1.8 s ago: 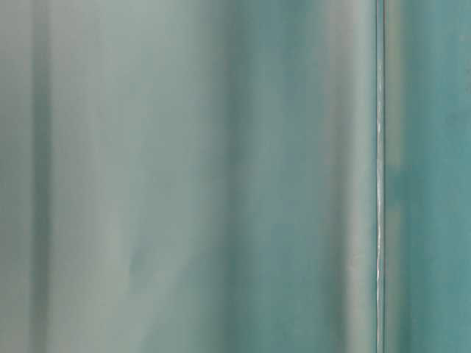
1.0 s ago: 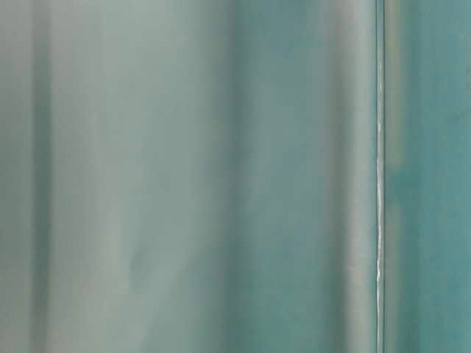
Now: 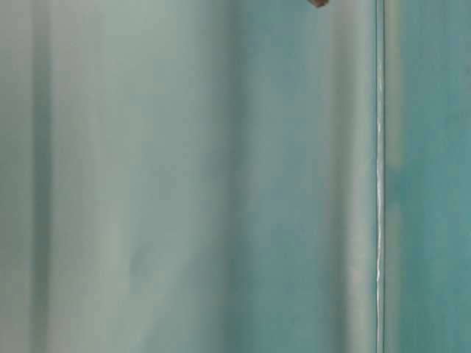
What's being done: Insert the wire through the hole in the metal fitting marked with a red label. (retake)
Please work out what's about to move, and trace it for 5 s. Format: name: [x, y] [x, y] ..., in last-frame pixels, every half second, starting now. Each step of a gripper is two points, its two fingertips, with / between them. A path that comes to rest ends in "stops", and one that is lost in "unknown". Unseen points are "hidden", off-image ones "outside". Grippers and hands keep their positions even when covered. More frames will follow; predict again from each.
thin white wire: hidden hidden hidden hidden hidden hidden hidden hidden hidden [467, 96] [422, 85]
right gripper: [319, 4]/[335, 0] [374, 30]/[394, 6] [416, 55]/[447, 35] outside outside outside outside outside outside [458, 90]/[466, 84] [413, 84]/[422, 77]
left gripper: outside [355, 343]/[363, 346] [375, 336]/[383, 341] [376, 336]/[385, 341] stops

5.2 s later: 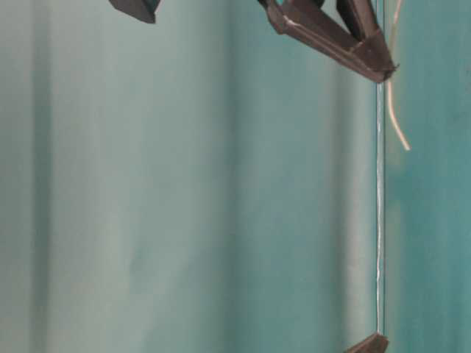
thin white wire: [391, 77] [401, 71] [439, 72] hidden hidden hidden hidden hidden hidden hidden hidden
right gripper: [382, 79]/[392, 72] [393, 67]/[403, 60] [433, 53]/[444, 46] outside outside outside outside outside outside outside outside
left gripper: [378, 335]/[386, 340] [384, 326]/[405, 350] [423, 305]/[458, 339] [453, 288]/[468, 332] outside outside outside outside outside outside outside

